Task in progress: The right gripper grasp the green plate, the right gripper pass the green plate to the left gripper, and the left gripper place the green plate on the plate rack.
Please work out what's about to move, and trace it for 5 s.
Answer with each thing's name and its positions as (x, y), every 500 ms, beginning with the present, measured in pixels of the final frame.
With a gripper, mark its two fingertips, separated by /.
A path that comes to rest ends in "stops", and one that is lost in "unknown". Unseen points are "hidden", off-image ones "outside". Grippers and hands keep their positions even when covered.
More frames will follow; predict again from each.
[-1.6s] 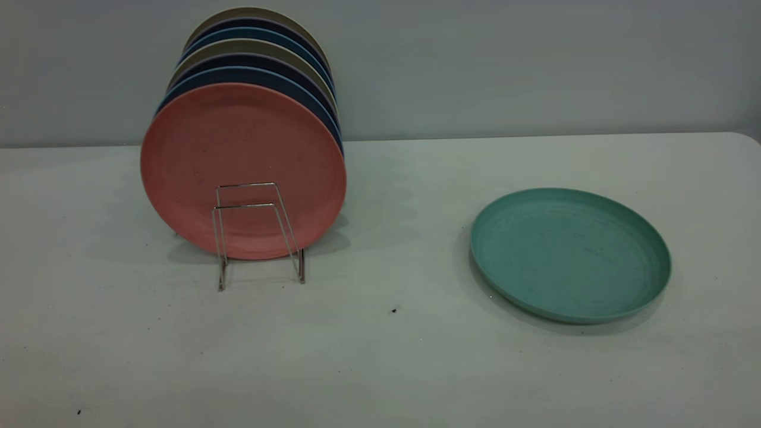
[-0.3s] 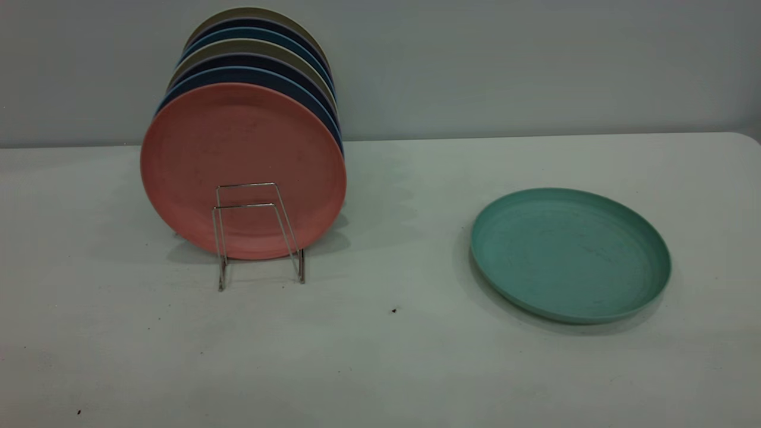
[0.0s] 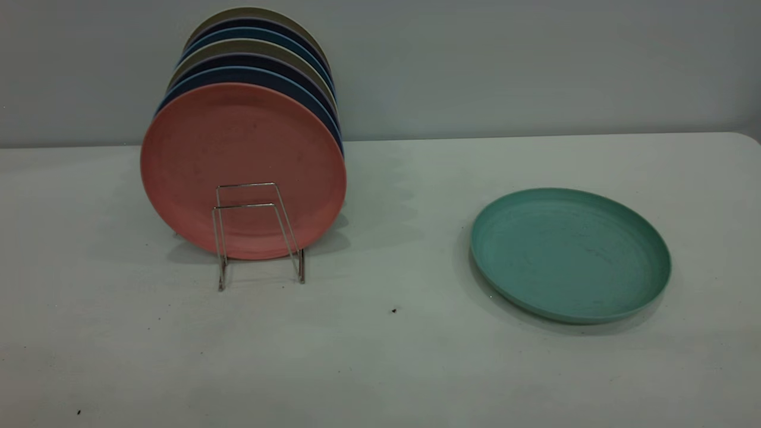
green plate: (571, 254) (571, 254) (571, 254) (571, 254) (571, 254) (562, 252) (547, 247) (531, 242) (479, 216) (467, 211) (423, 155)
robot's left gripper: outside outside outside (52, 91)/(104, 86) (284, 163)/(326, 158) (328, 186)/(370, 177) (328, 186)/(370, 177) (354, 210)/(397, 202) (381, 223)/(423, 215) (405, 216)/(413, 215) (356, 136)/(364, 135)
robot's right gripper: outside outside outside (658, 168)/(701, 175) (677, 202)/(711, 222) (658, 247)/(686, 267) (630, 261)/(650, 275) (608, 252)/(609, 253) (556, 220)/(556, 220) (544, 223)/(548, 226) (614, 55)/(632, 86)

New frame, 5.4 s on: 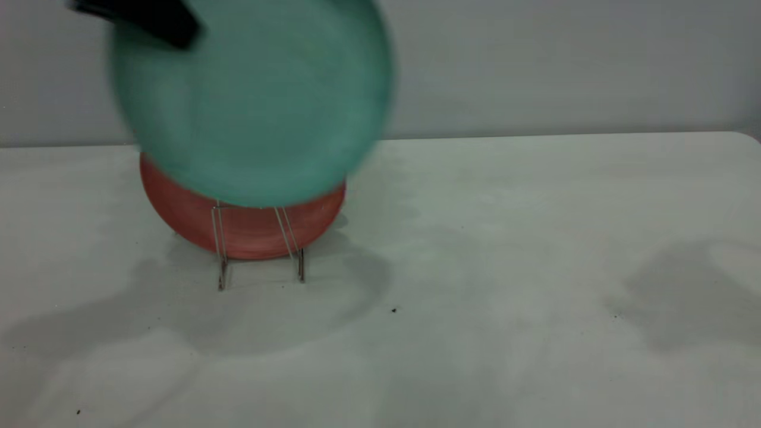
green plate: (252, 74) (147, 44) (180, 64) (185, 85) (178, 103) (182, 106) (190, 105) (198, 111) (208, 143) (227, 189) (233, 191)
robot's left gripper: (182, 33)/(187, 34) outside outside/(150, 7) (167, 15)/(167, 23) (149, 38)/(148, 46) (155, 30)/(154, 38) (163, 16)/(163, 24) (172, 45)/(172, 54) (184, 83)/(183, 91) (182, 76)/(185, 109) outside/(68, 24)

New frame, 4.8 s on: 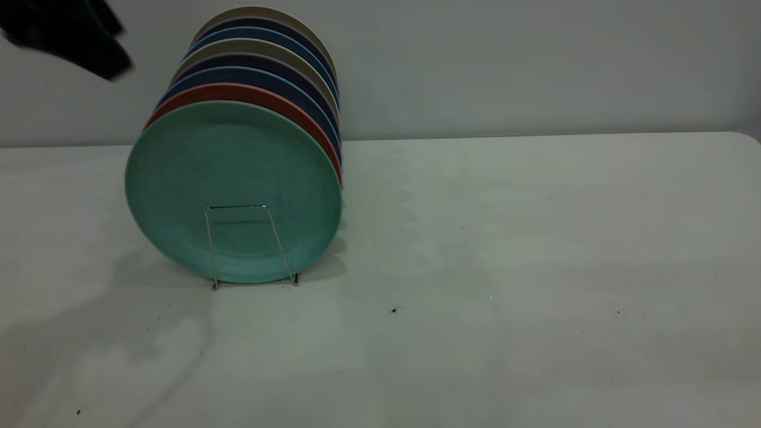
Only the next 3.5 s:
robot's left gripper: (120, 36)/(126, 70) outside outside outside outside outside outside outside

